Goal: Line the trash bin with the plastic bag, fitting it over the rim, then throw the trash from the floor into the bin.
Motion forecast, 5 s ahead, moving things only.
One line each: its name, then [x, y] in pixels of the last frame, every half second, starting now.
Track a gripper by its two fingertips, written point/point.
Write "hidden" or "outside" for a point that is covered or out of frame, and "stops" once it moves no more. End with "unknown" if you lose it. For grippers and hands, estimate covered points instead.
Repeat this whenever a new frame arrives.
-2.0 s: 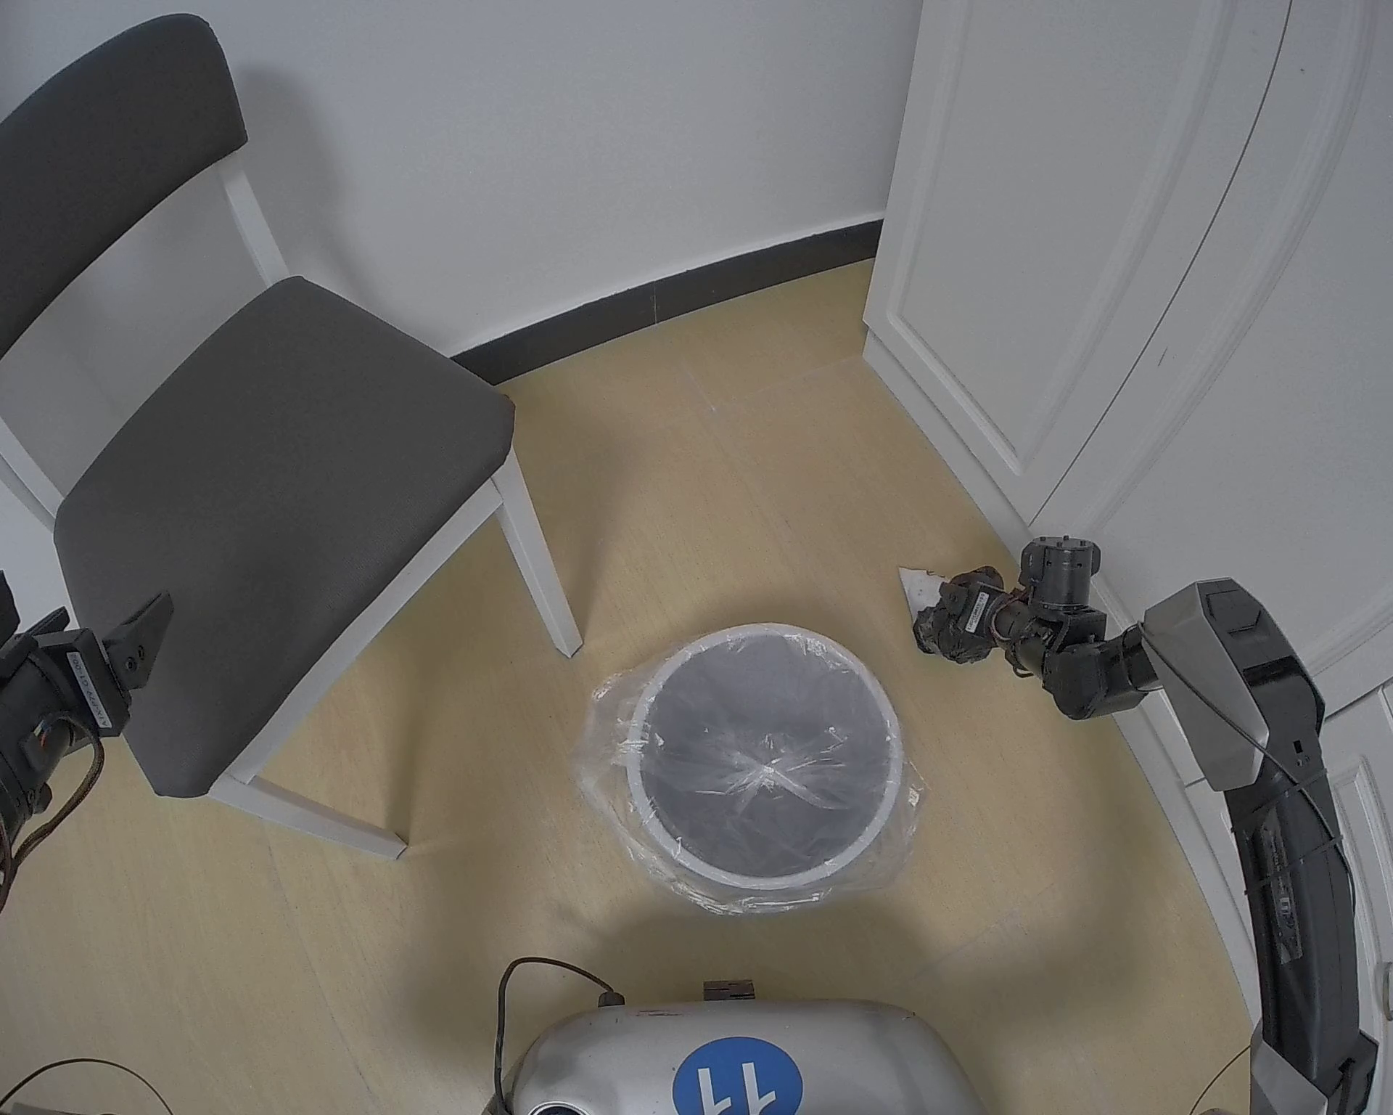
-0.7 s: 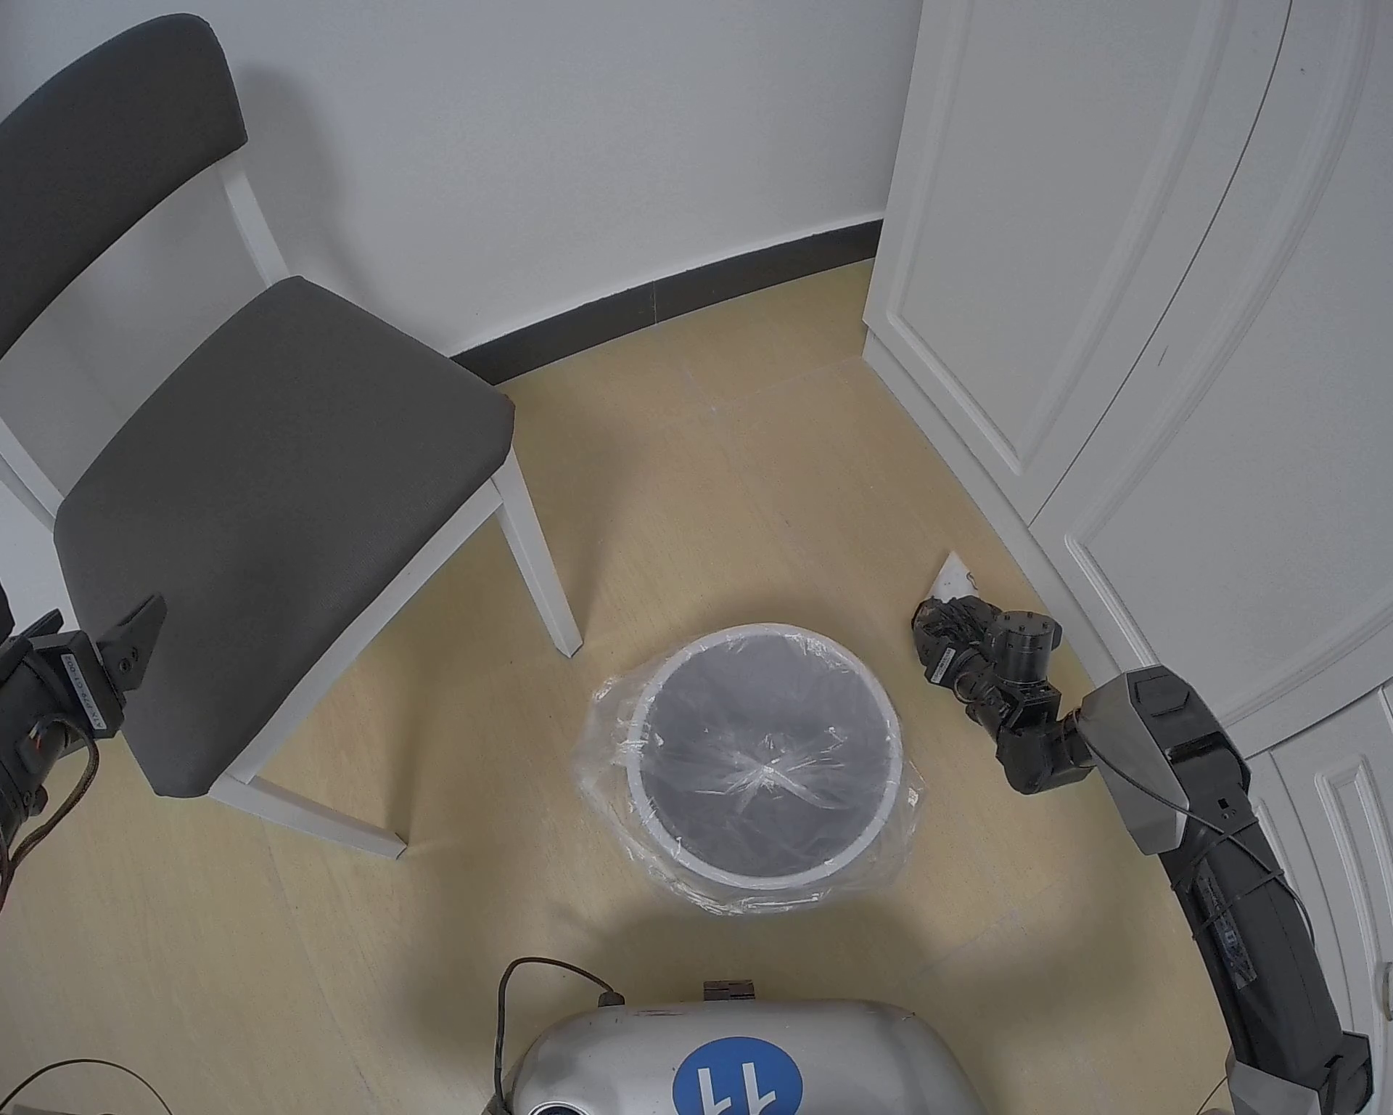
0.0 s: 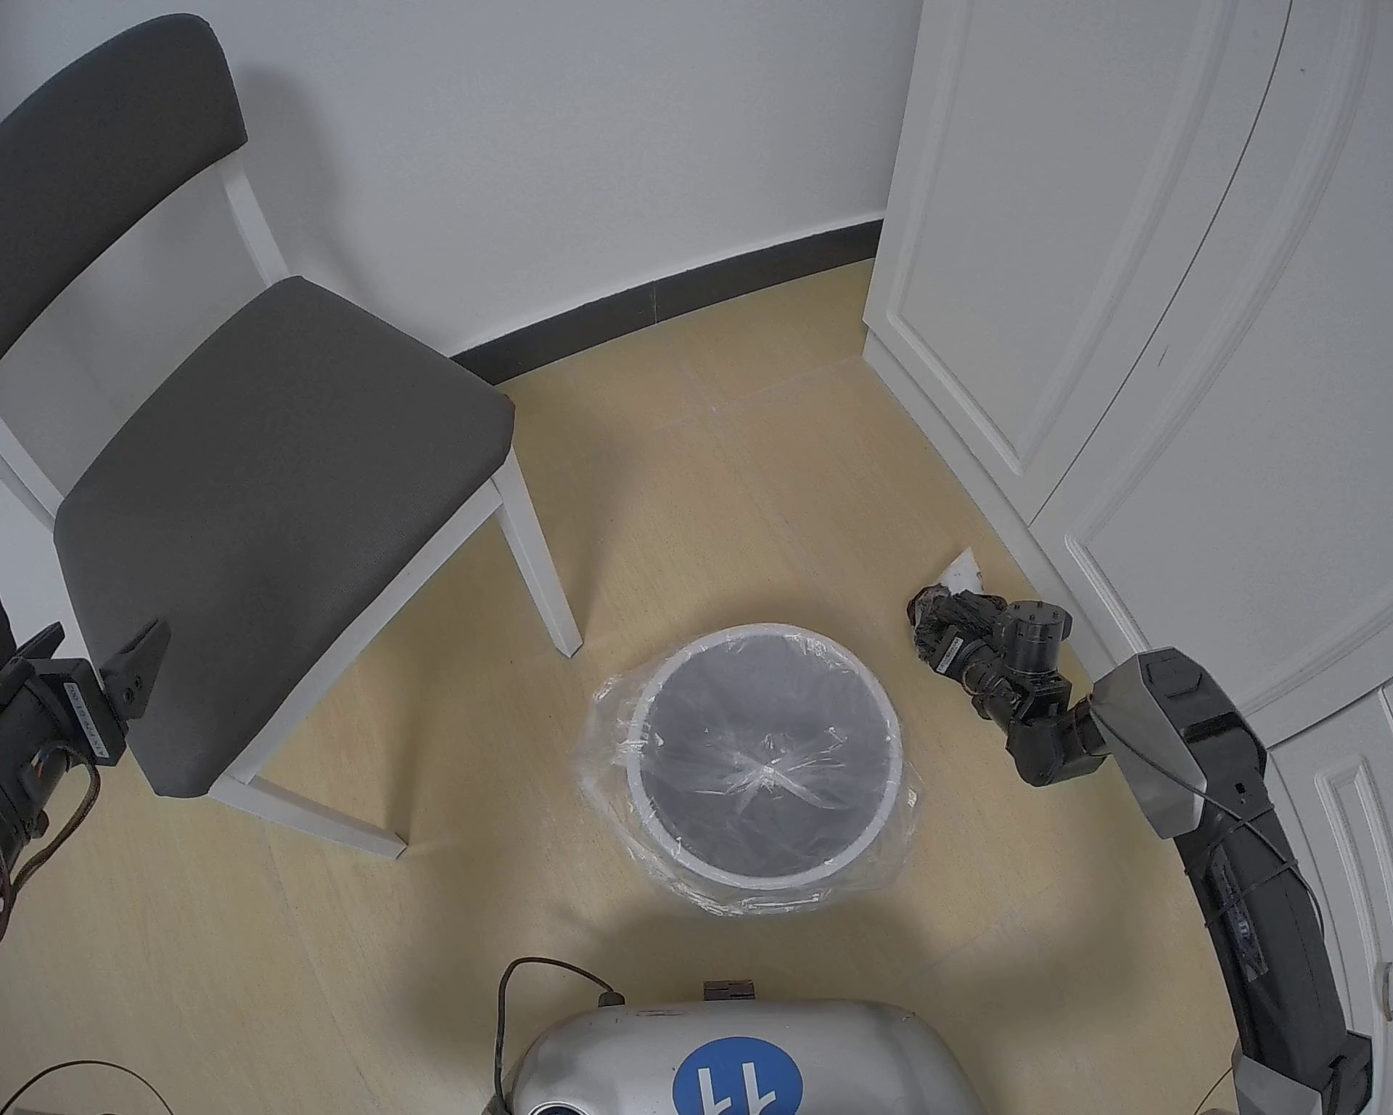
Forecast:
crumpled black plastic bag with white label: [953, 612] [978, 632] [1012, 584] [999, 563] [973, 552] [942, 562] [888, 649] [834, 736] [790, 771] [778, 777] [776, 772]
robot's left gripper: [63, 635]/[163, 627] [90, 629]/[193, 640] [123, 618]/[231, 656] [126, 638]/[231, 699] [94, 667]/[194, 740] [86, 662]/[185, 736] [89, 668]/[188, 741] [90, 668]/[189, 740] [96, 679]/[197, 752] stops
robot's right gripper: [950, 633]/[954, 634] [970, 658]/[975, 660] [1013, 611]/[1019, 613] [993, 671]/[1001, 671] [1036, 731]/[1043, 730] [919, 596]/[927, 597] [890, 715]/[898, 714] [837, 783]/[845, 782] [783, 790]/[791, 791] [774, 802]/[781, 803] [770, 797]/[776, 799]

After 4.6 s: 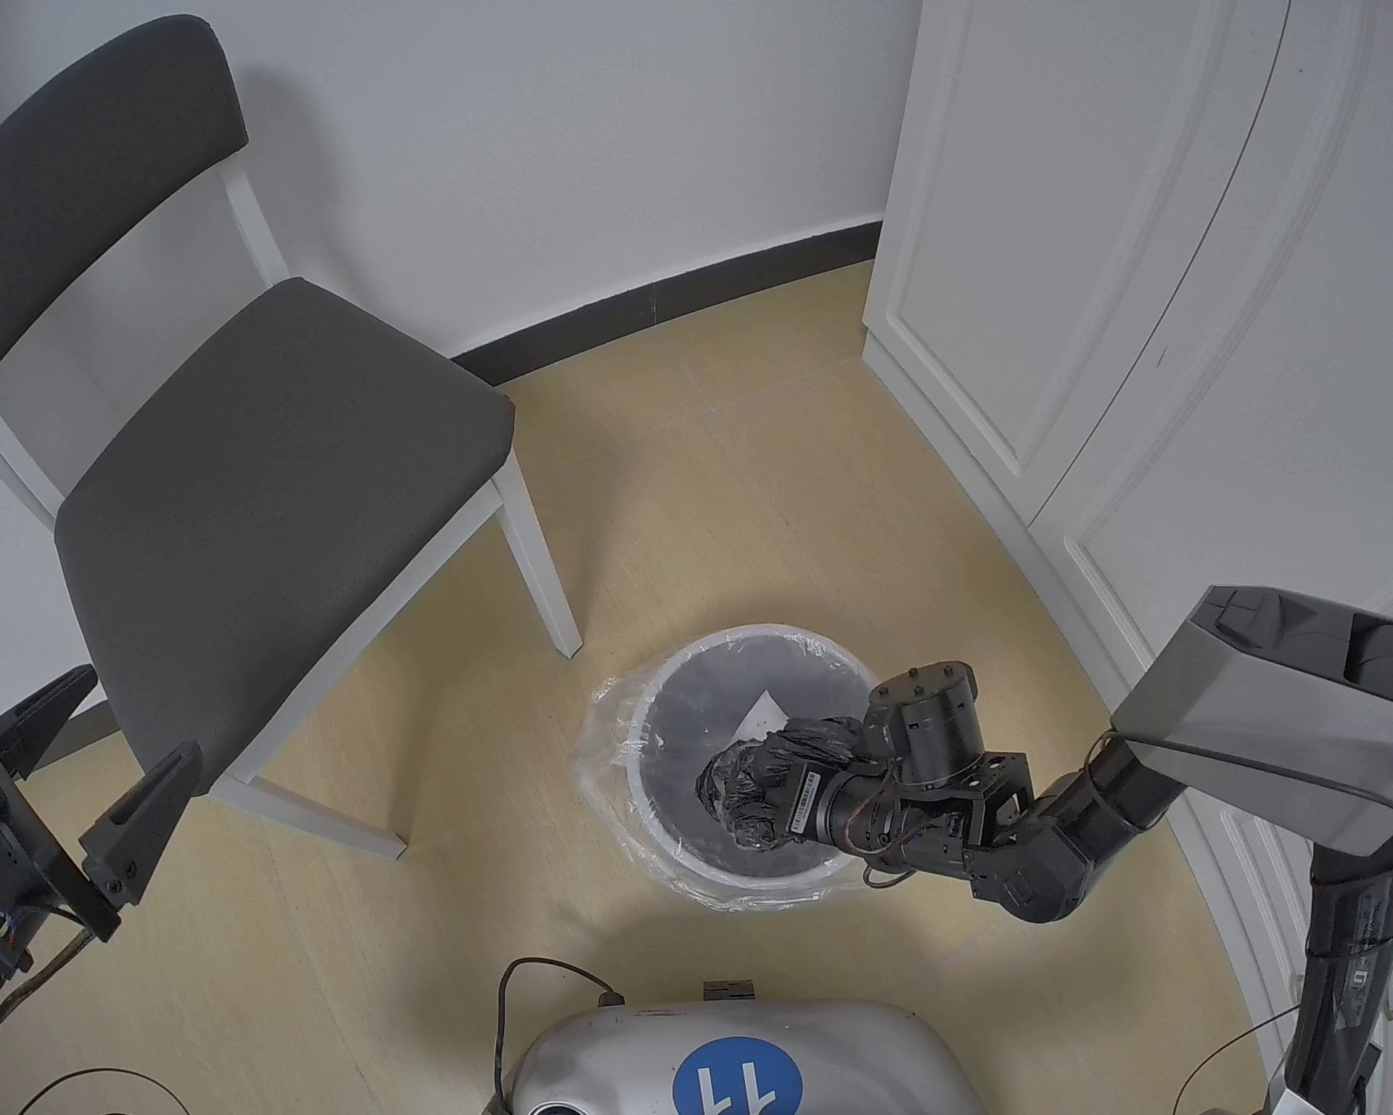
crumpled black plastic bag with white label: [777, 777] [776, 771] [774, 764] [771, 758] [769, 761] [765, 772] [759, 799] stops
robot's left gripper: [96, 678]/[196, 750] [97, 679]/[197, 751] [99, 682]/[199, 754] [101, 684]/[203, 756] [101, 684]/[202, 756] [100, 683]/[201, 756] [98, 682]/[199, 754] [98, 682]/[199, 755] [96, 681]/[197, 753] [70, 655]/[167, 718] [43, 639]/[143, 699]
robot's right gripper: [772, 796]/[779, 798] [768, 792]/[774, 796] [767, 781]/[773, 785] [767, 769]/[773, 773] [766, 772]/[772, 776] [748, 761]/[787, 787] [722, 743]/[808, 799] [711, 754]/[802, 806] [761, 797]/[867, 805] [905, 738]/[1008, 702] [1027, 673]/[1118, 623]

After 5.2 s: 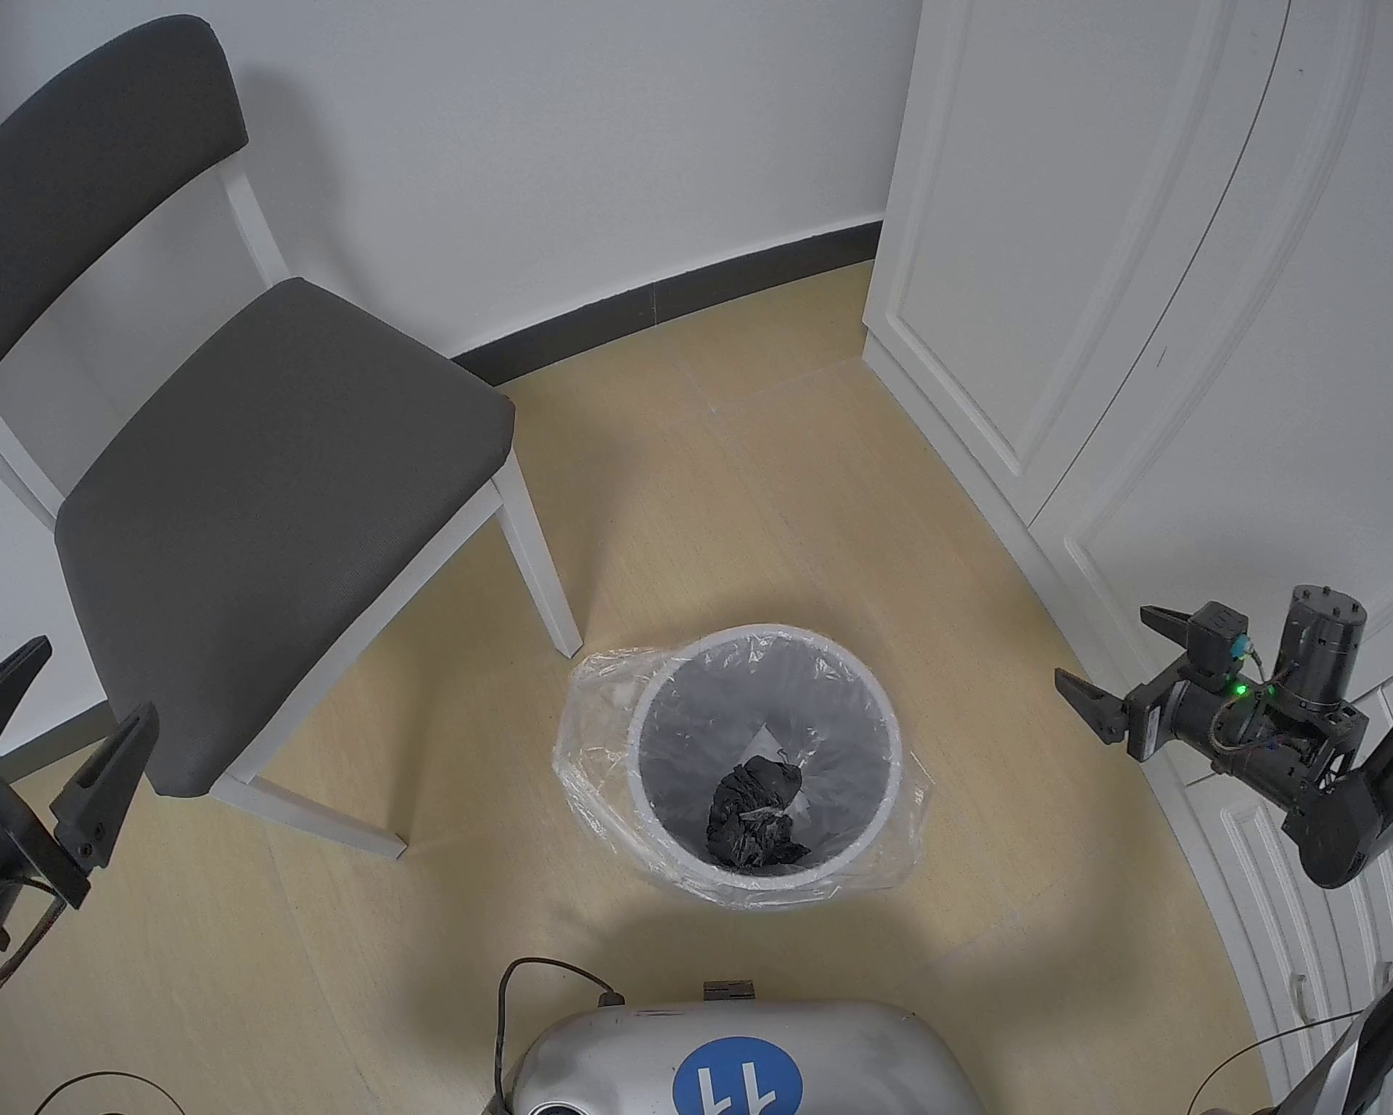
robot's left gripper: [50, 648]/[151, 710] [74, 671]/[183, 736] outside/[95, 622] outside outside outside outside outside outside/[58, 905] [12, 917]/[101, 940] [32, 917]/[127, 957]
robot's right gripper: [1062, 674]/[1143, 615] [1117, 662]/[1195, 631] [1183, 542]/[1262, 556] [1376, 474]/outside outside outside outside outside outside outside outside

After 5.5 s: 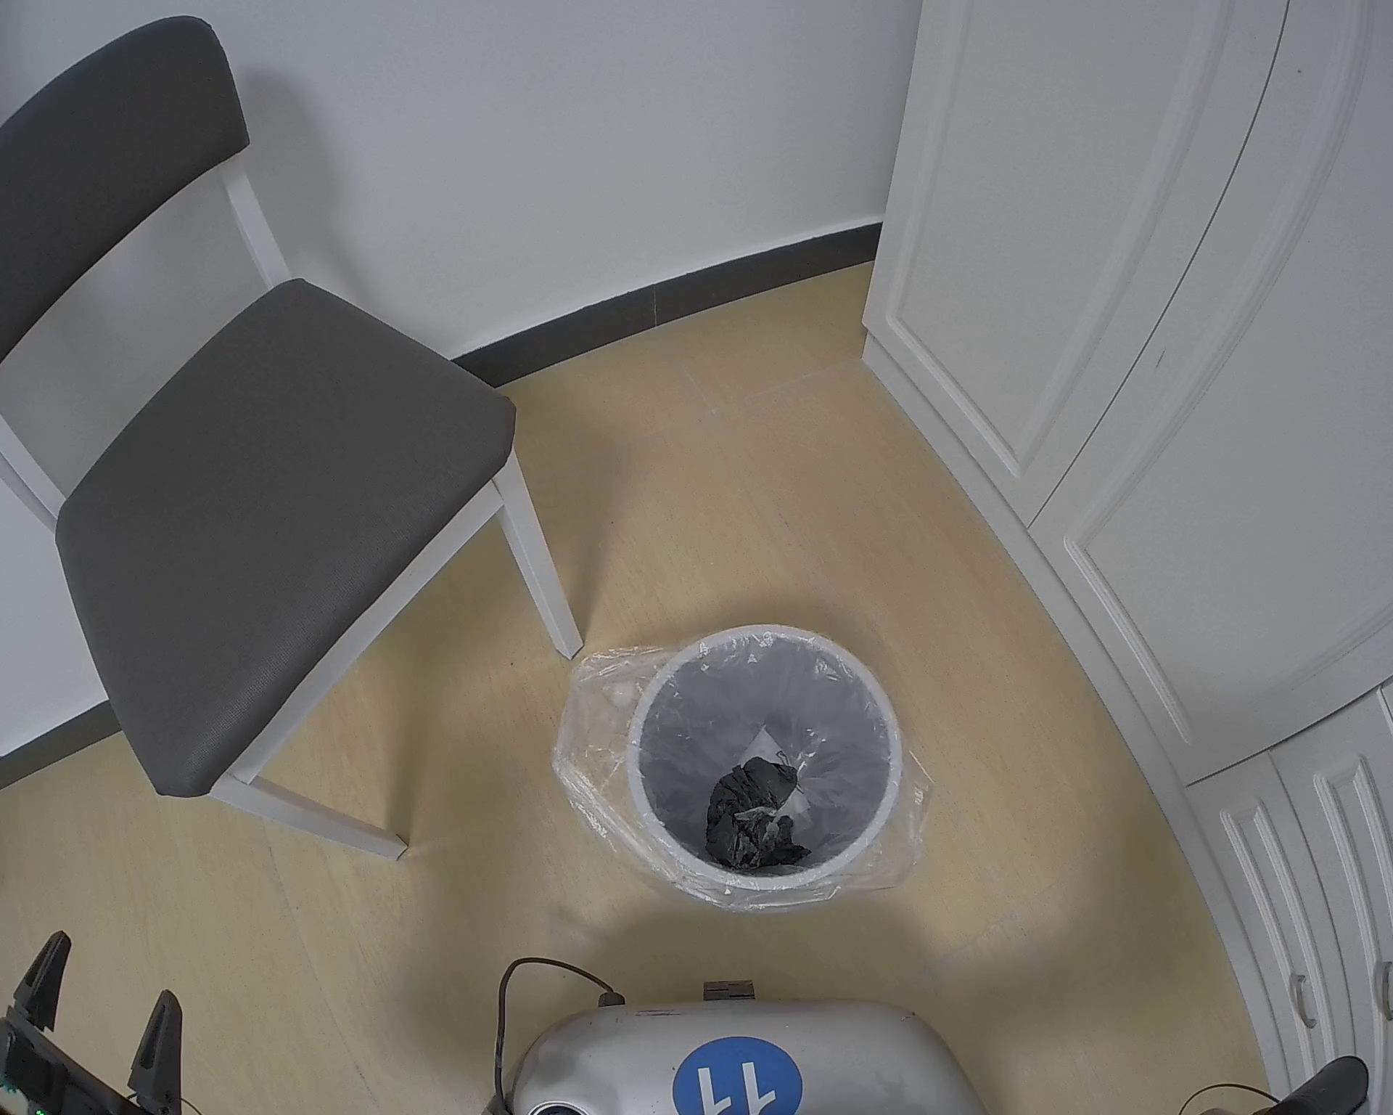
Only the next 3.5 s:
robot's right gripper: outside [1368, 875]/outside [1327, 917]/outside [1304, 941]/[1383, 881] [1295, 950]/[1372, 899] stops

